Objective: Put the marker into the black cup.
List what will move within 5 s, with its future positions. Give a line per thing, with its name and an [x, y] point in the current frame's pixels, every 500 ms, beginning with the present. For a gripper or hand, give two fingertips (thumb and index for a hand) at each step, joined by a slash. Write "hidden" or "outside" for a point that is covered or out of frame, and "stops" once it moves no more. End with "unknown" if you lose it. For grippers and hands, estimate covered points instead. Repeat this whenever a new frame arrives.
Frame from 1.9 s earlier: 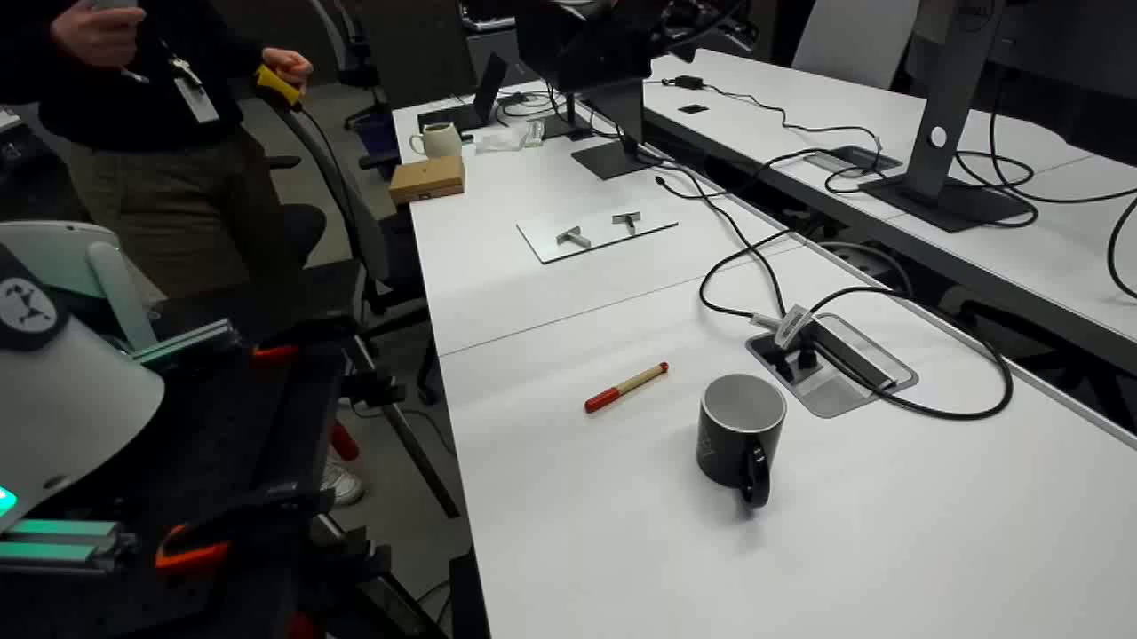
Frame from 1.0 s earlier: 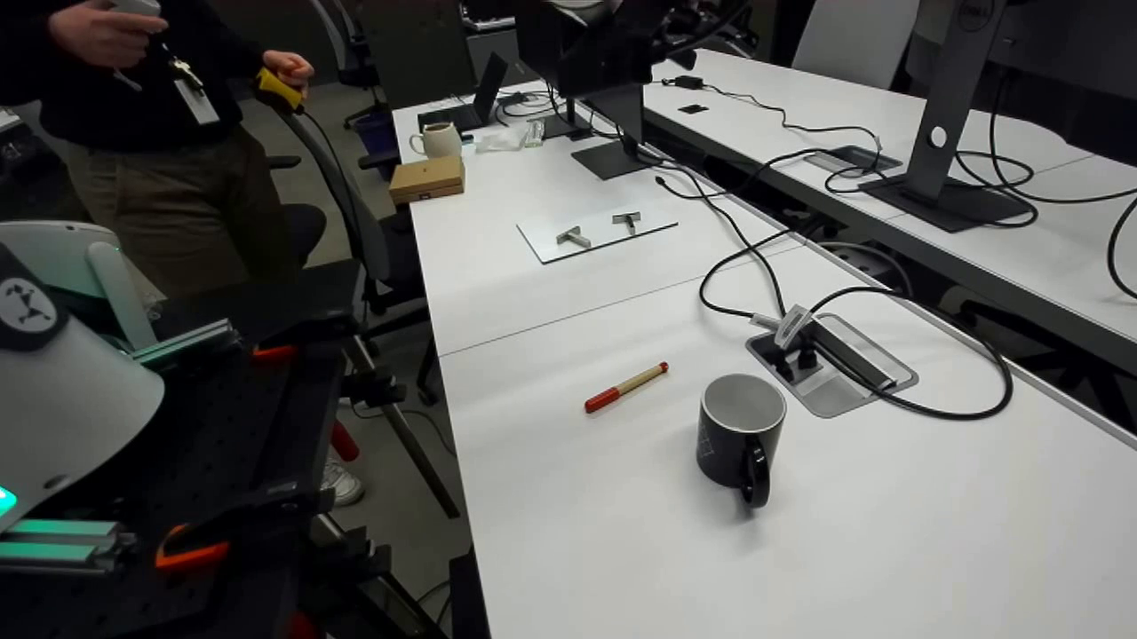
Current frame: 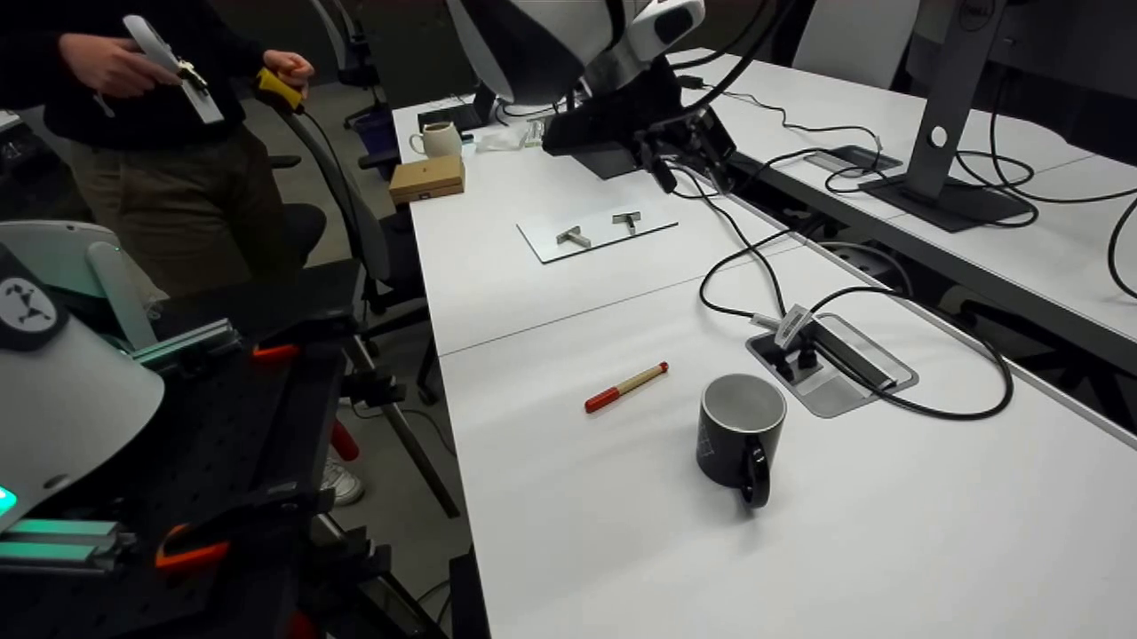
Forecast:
human hand on the left: [178, 80]/[153, 83] [168, 112]/[141, 112] [160, 139]/[133, 139] [158, 153]/[128, 155] [153, 5]/[142, 21] [174, 72]/[157, 83] [174, 83]/[156, 95] [172, 91]/[154, 103] [166, 95]/[150, 106] stops
gripper: [726, 190]/[674, 189] [694, 234]/[645, 229] [683, 272]/[638, 261] [681, 311]/[639, 295] [683, 324]/[643, 306] [677, 341]/[638, 318] [672, 361]/[632, 333] [674, 369]/[635, 340] [679, 392]/[641, 359] [675, 400]/[638, 367] [667, 397]/[649, 380]

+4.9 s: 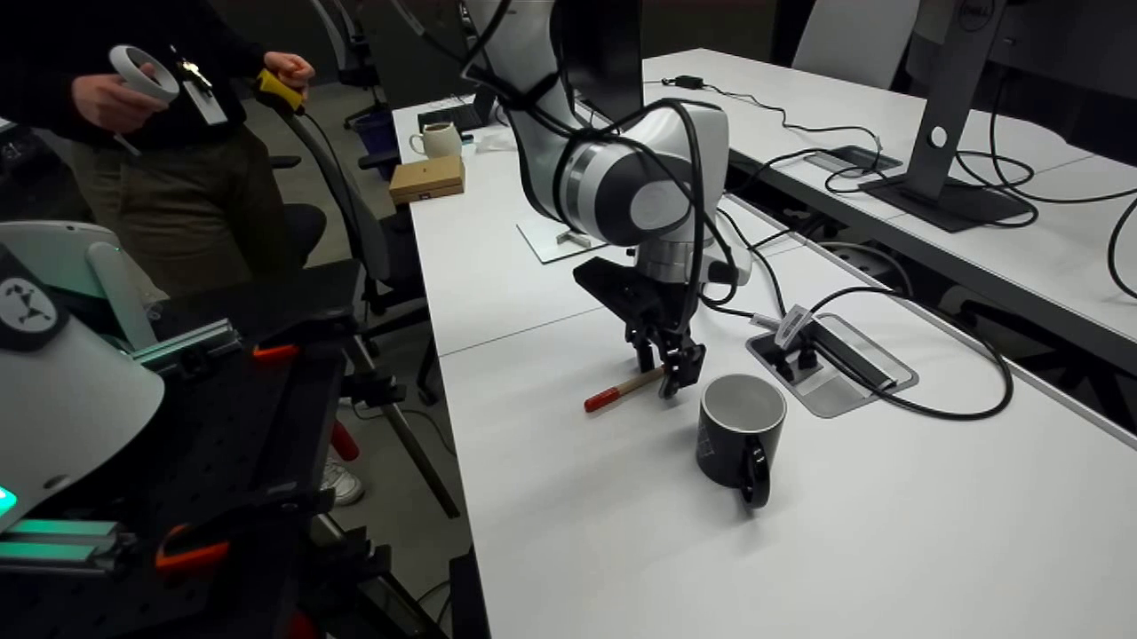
human hand on the left: [165, 103]/[147, 114] [164, 101]/[146, 114] [157, 83]/[142, 96] [151, 65]/[139, 78] [150, 57]/[138, 70] [147, 34]/[132, 48] [143, 24]/[127, 38] [147, 49]/[128, 61] [158, 72]/[139, 82] [164, 87]/[145, 97] [170, 102]/[152, 111]
gripper: [669, 398]/[647, 379] [659, 390]/[659, 390] [659, 390]/[659, 390] [662, 388]/[662, 388] [668, 386]/[668, 386] [677, 385]/[663, 373] [687, 368]/[653, 342] [673, 354]/[634, 328] [668, 371]/[630, 343] [659, 372]/[622, 342] [664, 387]/[626, 354]

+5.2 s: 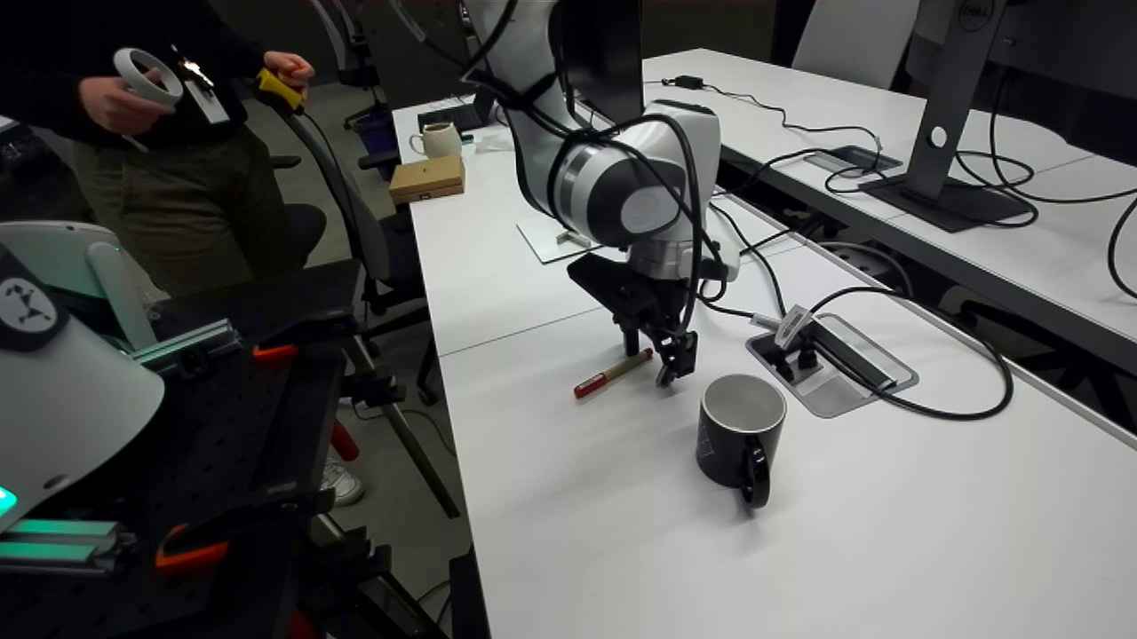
red and tan marker: [613, 373] [621, 379] [617, 372] [619, 372] [619, 358] [608, 339] stops
human hand on the left: [172, 108]/[155, 117] [169, 105]/[153, 116] [166, 97]/[150, 108] [149, 64]/[134, 77] [145, 52]/[131, 64] [146, 54]/[132, 65] [145, 44]/[130, 56] [147, 51]/[133, 62] [155, 62]/[139, 73] [157, 75]/[144, 85] [163, 76]/[151, 87]
gripper: [665, 387]/[632, 358] [658, 379]/[646, 369] [651, 376]/[651, 376] [652, 375]/[652, 375] [666, 369]/[666, 369] [668, 373]/[662, 367] [679, 371]/[653, 347] [675, 342]/[638, 313] [663, 345]/[627, 314] [658, 347]/[625, 314] [660, 355]/[629, 320]

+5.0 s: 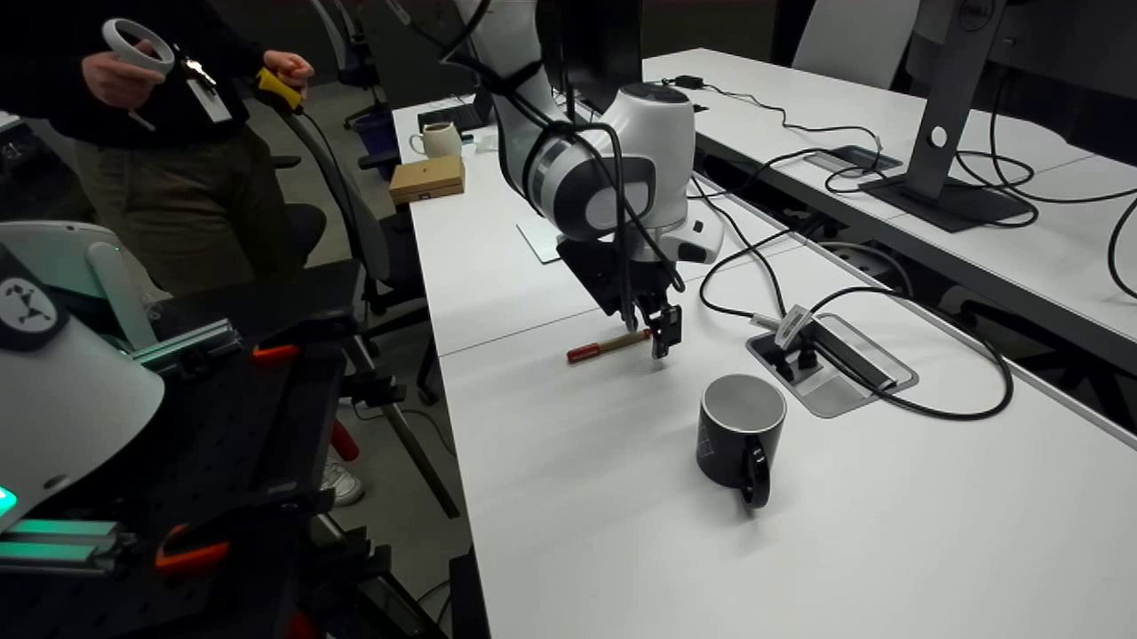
red and tan marker: [609, 344] [609, 344] [609, 344] [612, 348] [616, 354] [624, 354] [643, 351] [655, 351] [682, 353] [704, 350] [718, 345]
human hand on the left: [163, 76]/[151, 87] [169, 67]/[155, 78] [168, 72]/[154, 82] [167, 76]/[153, 87] [157, 63]/[146, 74] [126, 22]/[122, 38] [101, 6]/[99, 22] [88, 0]/[89, 13] stops
gripper: [660, 355]/[629, 320] [659, 362]/[631, 330] [647, 355]/[623, 328] [645, 354]/[633, 340] [643, 350]/[640, 346] [653, 351]/[650, 347] [676, 345]/[672, 340] [685, 341]/[681, 337] [716, 345]/[712, 340] [739, 335]/[735, 330] [746, 331]/[743, 326]

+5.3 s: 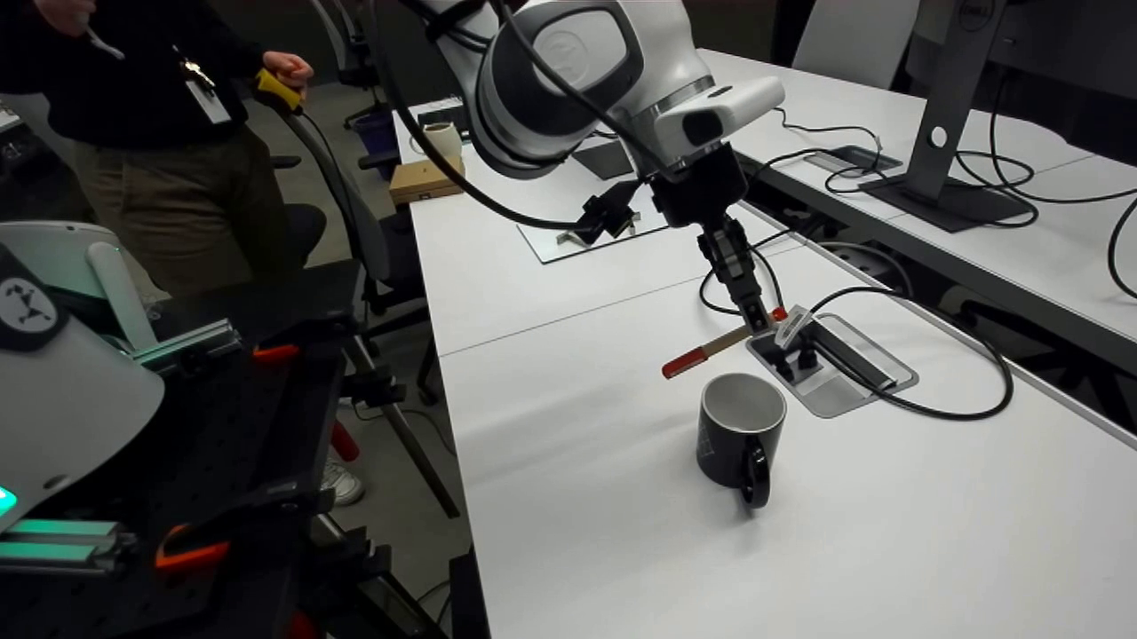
red and tan marker: [725, 343] [738, 351] [752, 360] [765, 368] [775, 378] [785, 388] [779, 405] [757, 426] stops
human hand on the left: [91, 0]/[92, 12] [108, 15]/[108, 29] [125, 29]/[123, 45] [140, 42]/[137, 60] [138, 39]/[138, 59] [136, 36]/[140, 58] [140, 33]/[142, 54] [156, 30]/[147, 48] [175, 29]/[150, 43] [153, 11]/[132, 25] [138, 13]/[120, 28]
gripper: [762, 330]/[759, 325] [777, 327]/[775, 322] [780, 331]/[778, 326] [802, 359]/[803, 353] [822, 359]/[824, 353] [842, 356]/[844, 349] [829, 367]/[839, 343] [820, 361]/[837, 318] [816, 323]/[798, 290] [818, 309]/[771, 294] [816, 282]/[758, 279]

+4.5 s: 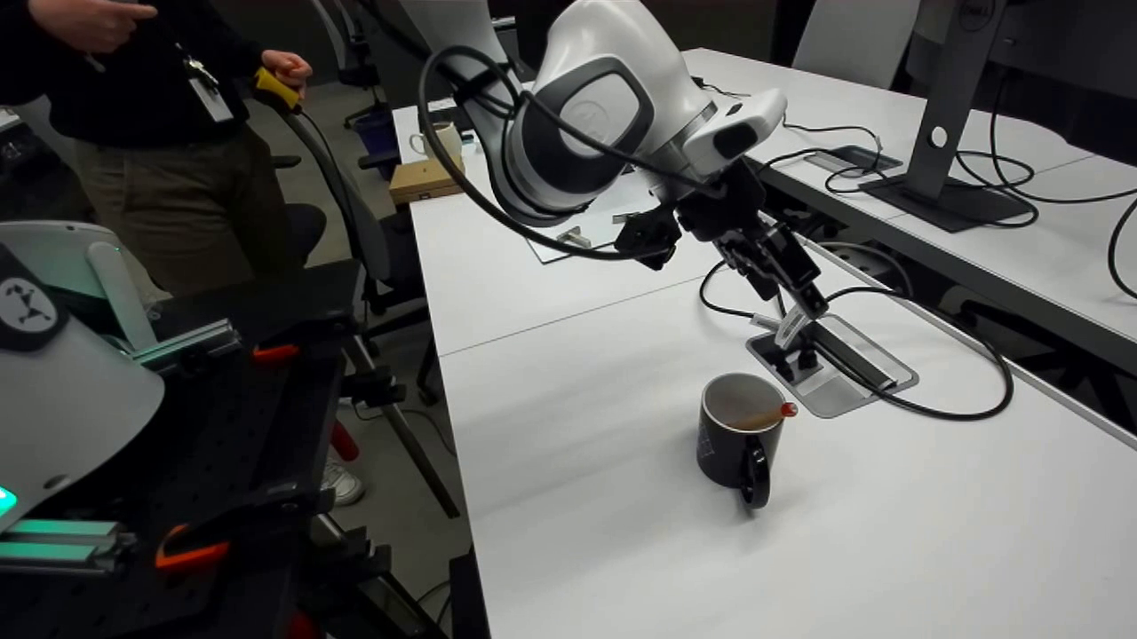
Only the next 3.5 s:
human hand on the left: [155, 11]/[133, 25] [139, 13]/[121, 28] [124, 16]/[109, 31] [102, 15]/[92, 31] [55, 0]/[57, 16] [51, 0]/[53, 14] stops
gripper: [817, 311]/[772, 294] [816, 283]/[759, 279] [809, 254]/[753, 250] [863, 125]/[801, 122] [913, 112]/[842, 110] outside outside outside

